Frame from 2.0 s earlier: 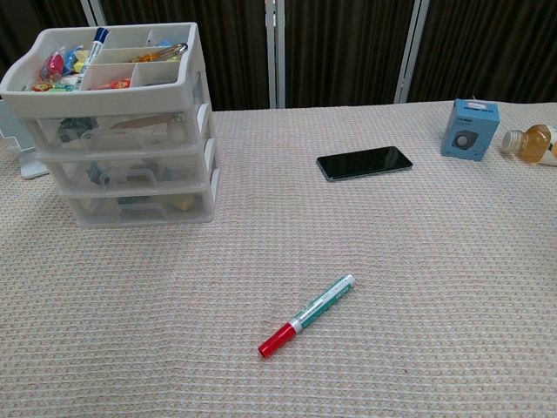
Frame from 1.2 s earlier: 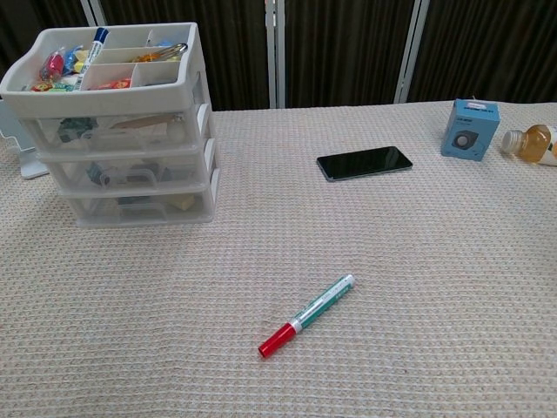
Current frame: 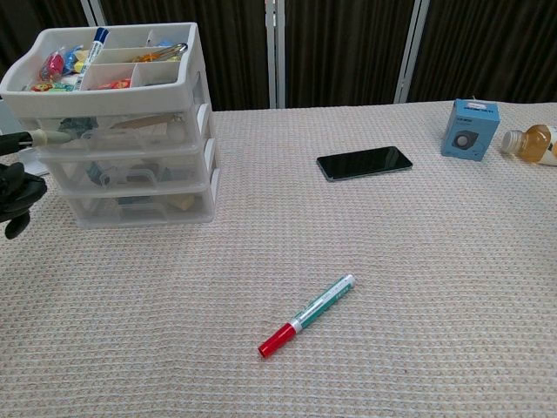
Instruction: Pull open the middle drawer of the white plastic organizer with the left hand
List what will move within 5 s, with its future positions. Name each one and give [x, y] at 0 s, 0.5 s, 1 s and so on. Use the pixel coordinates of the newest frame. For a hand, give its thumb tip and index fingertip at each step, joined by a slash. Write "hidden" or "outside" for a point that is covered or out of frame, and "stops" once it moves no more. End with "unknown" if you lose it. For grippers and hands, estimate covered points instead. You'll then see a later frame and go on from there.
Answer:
clear plastic drawer: [117, 122] [117, 122] [117, 122] [118, 122] [118, 125] [110, 130] [110, 131] [110, 131] [110, 131] [110, 131] [105, 138]
green toy truck: [77, 129] [77, 129] [77, 129] [78, 129] [77, 132] [68, 136] [67, 137] [67, 137] [67, 137] [67, 137] [60, 144]
left robot hand: [10, 236]/[70, 138] [64, 232]/[115, 145] [87, 231]/[134, 147] [99, 233]/[145, 149] [97, 239]/[146, 152] [74, 247]/[131, 158] [39, 243]/[100, 153] [11, 207]/[68, 128] [0, 182]/[44, 110] [0, 180]/[49, 119] [0, 191]/[50, 146]

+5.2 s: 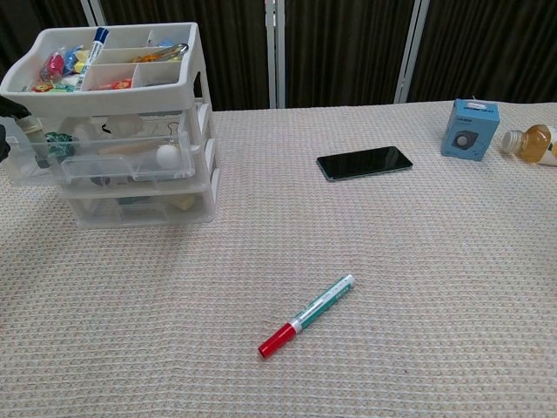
clear plastic drawer: [103, 143] [95, 163] [91, 171] stops
green toy truck: [56, 149] [46, 173] [42, 179] stops
left robot hand: [0, 196]/[44, 158] [0, 205]/[29, 177] [0, 207]/[18, 185] [0, 174]/[13, 146] outside outside [4, 143]/[20, 102] [19, 164]/[43, 127] [11, 176]/[36, 142] [10, 179]/[35, 148] [12, 181]/[39, 153]

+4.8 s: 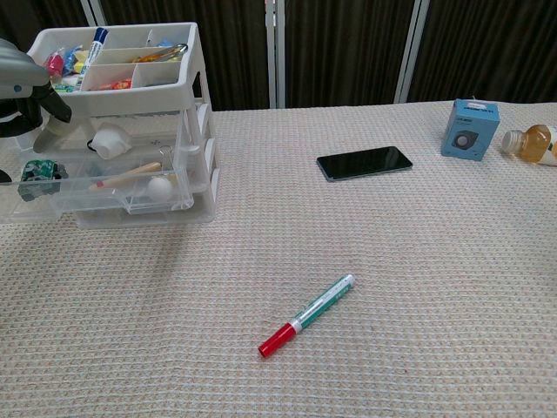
left robot hand: [10, 180]/[37, 152] [14, 182]/[42, 154] [20, 179]/[47, 149] [13, 171]/[43, 143] [16, 178]/[49, 154] [14, 185]/[47, 162] [13, 188]/[44, 166] [16, 185]/[39, 165] [21, 184]/[41, 170] [38, 179]/[42, 173] [41, 179]/[34, 175]

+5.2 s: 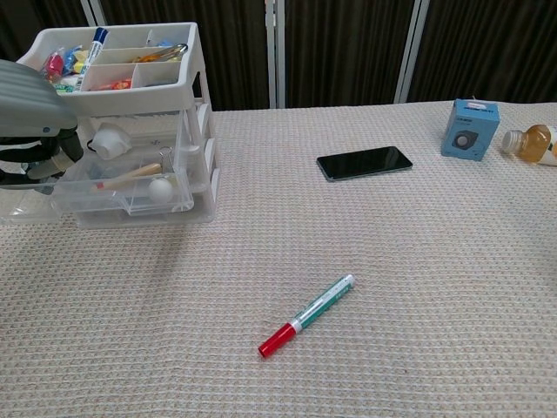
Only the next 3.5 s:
green toy truck: [42, 174] [38, 159] [21, 130] [0, 110] hidden hidden hidden hidden
left robot hand: [38, 180]/[29, 176] [36, 167]/[25, 160] [21, 138]/[14, 128] [0, 118]/[0, 106] outside outside [0, 266]/[12, 259] outside

